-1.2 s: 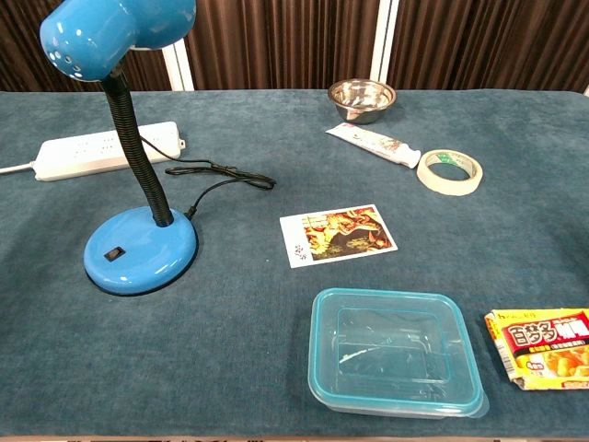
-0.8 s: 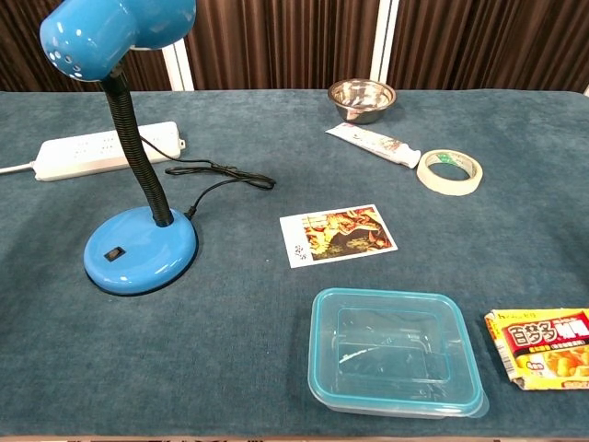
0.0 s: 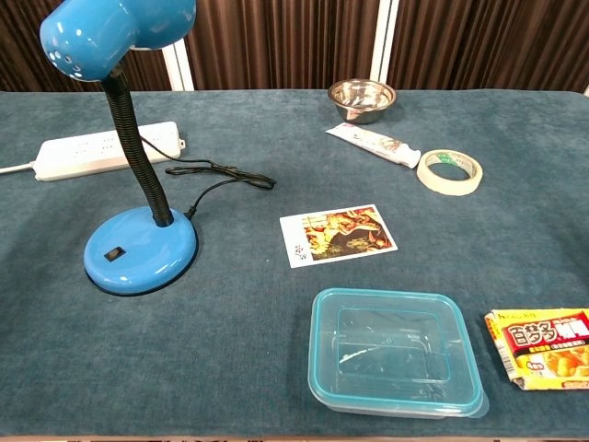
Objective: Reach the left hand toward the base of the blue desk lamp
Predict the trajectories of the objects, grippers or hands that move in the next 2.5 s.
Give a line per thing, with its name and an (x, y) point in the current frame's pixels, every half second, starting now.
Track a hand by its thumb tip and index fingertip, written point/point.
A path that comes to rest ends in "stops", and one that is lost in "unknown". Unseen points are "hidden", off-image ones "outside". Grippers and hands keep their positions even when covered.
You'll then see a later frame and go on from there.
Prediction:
left robot hand: outside outside (13, 286)/(73, 232) (47, 298)/(108, 245) (55, 306)/(119, 254) (61, 306)/(124, 251)

